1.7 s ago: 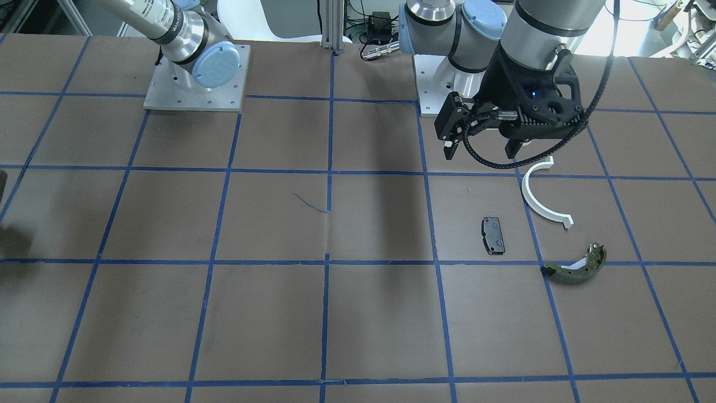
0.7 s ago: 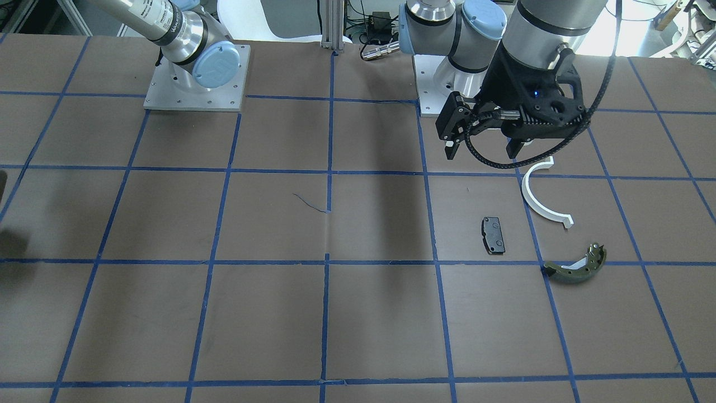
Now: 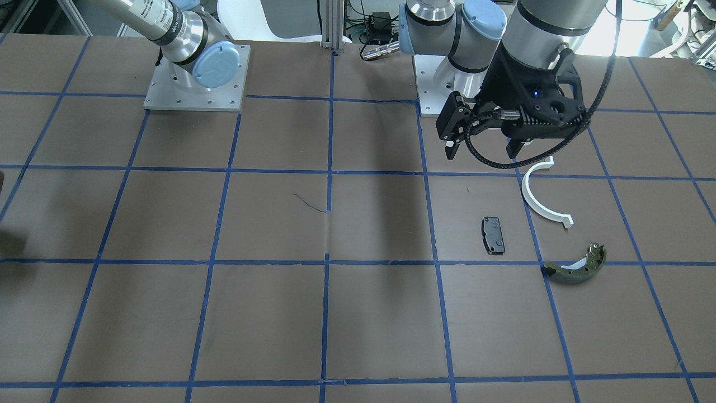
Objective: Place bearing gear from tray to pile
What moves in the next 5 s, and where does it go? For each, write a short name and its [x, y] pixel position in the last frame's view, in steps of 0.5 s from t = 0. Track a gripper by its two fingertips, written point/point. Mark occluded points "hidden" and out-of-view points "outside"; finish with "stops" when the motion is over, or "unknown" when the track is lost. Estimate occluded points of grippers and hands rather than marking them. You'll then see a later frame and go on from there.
robot's left gripper: [507, 155]/[451, 156] [507, 155]/[451, 156] [507, 155]/[451, 156] [507, 155]/[451, 156] [507, 154]/[451, 155] [506, 155]/[450, 156] [503, 155]/[448, 156] [477, 178]/[427, 180] [416, 218]/[374, 220] [375, 214]/[336, 215] [368, 219]/[330, 220]
robot's right gripper: outside outside [24, 229]/[12, 230] [145, 232]/[133, 231] [270, 222]/[260, 219] [328, 223]/[318, 221] [349, 214]/[334, 213] [322, 219]/[283, 218] [208, 205]/[162, 203] [66, 203]/[14, 204] outside

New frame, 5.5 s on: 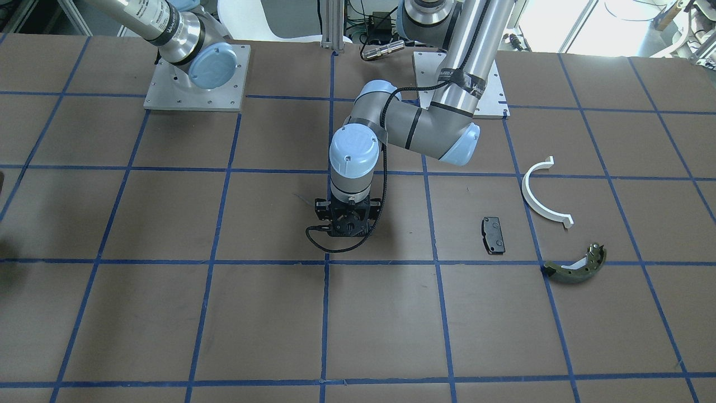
robot's left gripper: [362, 223]/[332, 223] [352, 225]/[340, 225] [373, 233]/[360, 234] [453, 233]/[440, 234] [524, 226]/[511, 226] [528, 220]/[516, 219] [530, 221]/[507, 220] [558, 224]/[519, 221] [558, 199]/[512, 195] [530, 152]/[479, 150] [519, 134]/[467, 131]

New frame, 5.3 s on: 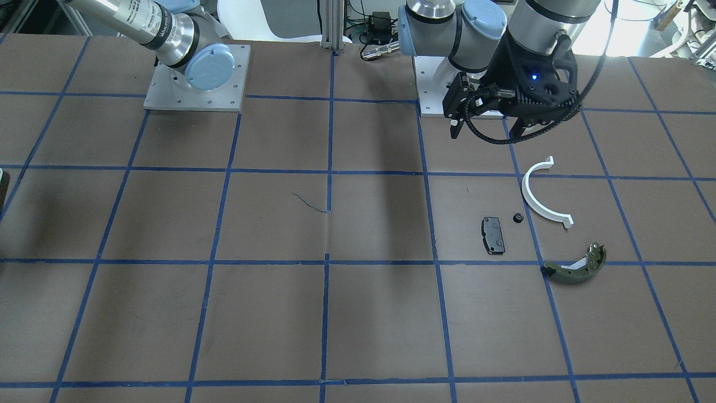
robot's left gripper: [509, 140]/[455, 136] [507, 142]/[451, 139] [507, 140]/[452, 137] [507, 140]/[451, 137] [504, 141]/[449, 138] [502, 144]/[448, 141] [501, 150]/[447, 147] [480, 173]/[432, 171] [426, 205]/[384, 206] [388, 217]/[350, 219] [376, 216]/[342, 219]
robot's right gripper: outside outside [38, 246]/[25, 248] [184, 241]/[172, 241] [301, 229]/[291, 227] [353, 219]/[343, 218] [364, 215]/[344, 212] [319, 220]/[277, 216] [232, 165]/[181, 163] [215, 113]/[160, 112] [215, 112]/[159, 115]

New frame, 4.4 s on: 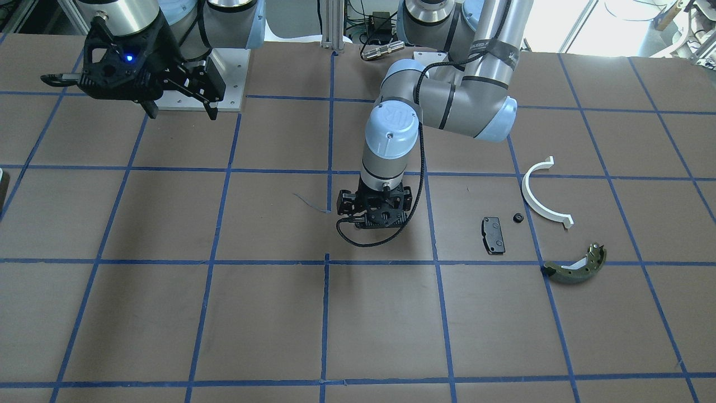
robot's left gripper: [391, 217]/[353, 219] [377, 216]/[342, 219] [372, 219]/[343, 221] [363, 225]/[349, 226] [372, 231]/[359, 232] [442, 246]/[428, 247] [510, 249]/[497, 248] [534, 244]/[521, 243] [528, 238]/[515, 237] [538, 238]/[509, 237] [564, 228]/[519, 222]
robot's right gripper: [215, 117]/[161, 115] [215, 112]/[159, 114] [212, 113]/[155, 118] [211, 113]/[154, 118] [202, 125]/[146, 122] [200, 134]/[145, 130] [202, 132]/[146, 127] stops

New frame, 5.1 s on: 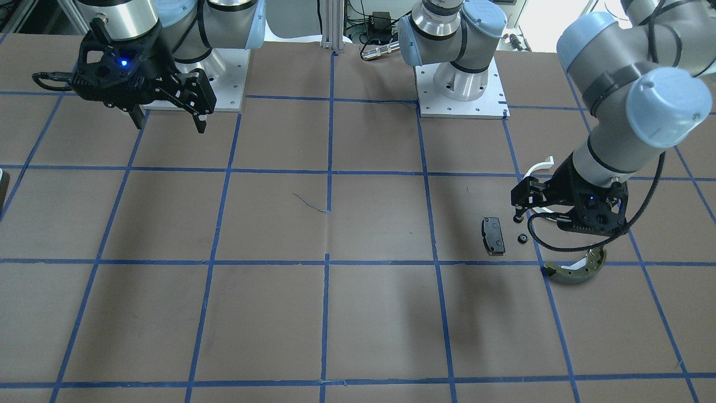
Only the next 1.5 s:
robot's left gripper: [565, 219]/[517, 213] [536, 169]/[483, 167] [503, 128]/[450, 128] [494, 123]/[441, 122]

